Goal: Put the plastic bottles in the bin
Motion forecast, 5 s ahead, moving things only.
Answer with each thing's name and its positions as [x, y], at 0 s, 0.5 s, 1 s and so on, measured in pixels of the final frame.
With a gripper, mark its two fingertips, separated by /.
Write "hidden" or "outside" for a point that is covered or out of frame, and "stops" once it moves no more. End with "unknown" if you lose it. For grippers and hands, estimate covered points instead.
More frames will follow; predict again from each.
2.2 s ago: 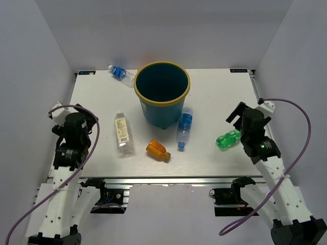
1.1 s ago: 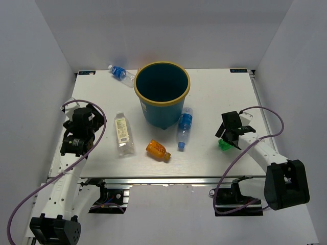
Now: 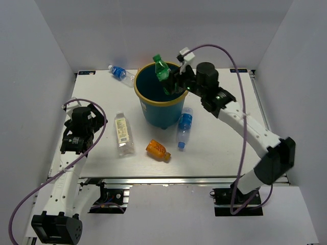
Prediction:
green plastic bottle: [163, 75] [156, 84] [157, 85] [152, 100] hidden hidden hidden hidden hidden hidden hidden
clear bottle with cream label: [123, 134] [123, 134] [123, 134] [124, 134] [126, 132] [126, 134] [123, 129] [119, 66] [149, 84] [164, 101] [158, 103]
small clear bottle with yellow cap: hidden hidden hidden hidden [74, 152] [82, 153] [91, 151] [87, 151] [83, 152] [80, 153] [79, 153]
robot's left gripper: [86, 128]/[101, 117] [86, 128]/[101, 117] [87, 128]/[102, 118] [101, 128]/[115, 119] [117, 139]/[132, 131] [117, 140]/[132, 133] [115, 131]/[128, 125] [113, 74]/[125, 65] [152, 72]/[168, 68] [115, 84]/[132, 75] [106, 127]/[120, 117]
robot's right gripper: [161, 82]/[169, 76] [155, 91]/[162, 86] [154, 90]/[165, 82] [167, 78]/[183, 69] [198, 102]/[215, 98] [200, 104]/[217, 101] [204, 106]/[221, 103] [204, 107]/[222, 105] [200, 111]/[218, 109] [190, 118]/[205, 117] [179, 125]/[190, 126]

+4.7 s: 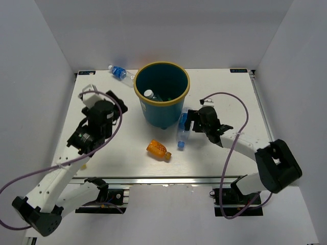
blue-label bottle with blue cap: [184, 128] [186, 125] [200, 84] [174, 87] [167, 101] [169, 104] stops
orange juice bottle: [158, 150] [158, 150] [158, 150] [158, 150] [158, 150] [158, 150] [157, 152] [154, 132] [158, 101] [164, 95] [165, 96]
robot's left gripper: [105, 110]/[121, 100] [107, 131]/[122, 121] [114, 134]/[129, 125] [110, 134]/[125, 126] [103, 138]/[119, 128] [107, 136]/[122, 126] [103, 140]/[118, 130] [94, 140]/[108, 128] [64, 144]/[76, 130] [66, 154]/[78, 140] [73, 158]/[85, 147]
robot's right gripper: [185, 123]/[199, 124] [182, 125]/[188, 126] [203, 92]/[212, 92] [162, 70]/[175, 61] [153, 87]/[165, 72] [154, 153]/[161, 139] [152, 156]/[158, 147] [146, 143]/[149, 129] [156, 77]/[170, 68] [179, 78]/[196, 68] [195, 89]/[213, 80]

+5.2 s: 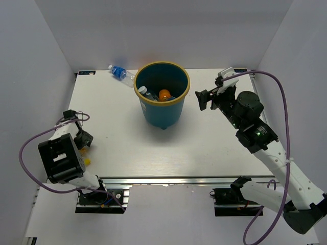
small clear bottle with yellow cap: [81, 151] [85, 127] [122, 79] [168, 84] [167, 83] [167, 83] [165, 83] [161, 84] [157, 85] stops
blue-label bottle with white cap: [123, 76] [123, 76] [123, 76] [123, 76] [123, 76] [123, 75] [125, 74] [125, 73] [119, 65] [121, 51] [155, 71]
robot's left gripper: [76, 158]/[88, 147] [82, 134]/[90, 125] [128, 55]/[137, 49] [153, 66]/[169, 61] [115, 59]/[129, 48] [118, 82]/[128, 72] [116, 83]/[122, 72] [119, 73]/[122, 62] [115, 74]/[119, 67] [104, 35]/[111, 29] [141, 57]/[156, 56]
robot's right gripper: [196, 91]/[214, 82] [195, 94]/[213, 84] [200, 109]/[218, 103] [202, 107]/[220, 102] [203, 106]/[221, 102] [206, 107]/[224, 105] [209, 111]/[226, 109] [210, 113]/[227, 111] [210, 111]/[228, 110] [211, 115]/[229, 115] [212, 116]/[230, 116]

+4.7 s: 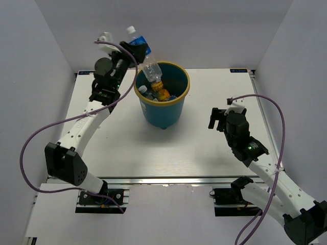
blue-label bottle with white cap: [145, 55] [164, 88] [176, 88] stops
orange bottle with white label: hidden hidden hidden hidden hidden hidden hidden hidden [136, 61] [127, 58] [147, 67]
robot's left gripper: [136, 47]/[145, 44] [130, 52]/[148, 50] [114, 53]/[130, 51] [131, 68]/[143, 70] [131, 71]/[141, 65] [141, 75]/[147, 66] [148, 77]/[155, 69] [154, 78]/[159, 73] [137, 69]/[143, 64] [108, 56]/[117, 50] [131, 52]/[141, 51]
robot's right gripper: [211, 116]/[229, 116] [212, 116]/[230, 116] [213, 116]/[231, 117] [211, 120]/[229, 120] [213, 119]/[230, 118] [214, 119]/[232, 118] [215, 118]/[232, 117] [215, 112]/[231, 114] [216, 107]/[233, 110] [218, 106]/[235, 109] [213, 111]/[230, 112]

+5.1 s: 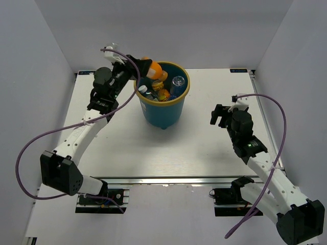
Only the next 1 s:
orange bottle with white label: [154, 70] [159, 95] [161, 92]
robot's left gripper: [140, 60]/[150, 60] [146, 70]/[158, 70] [117, 56]/[131, 51]

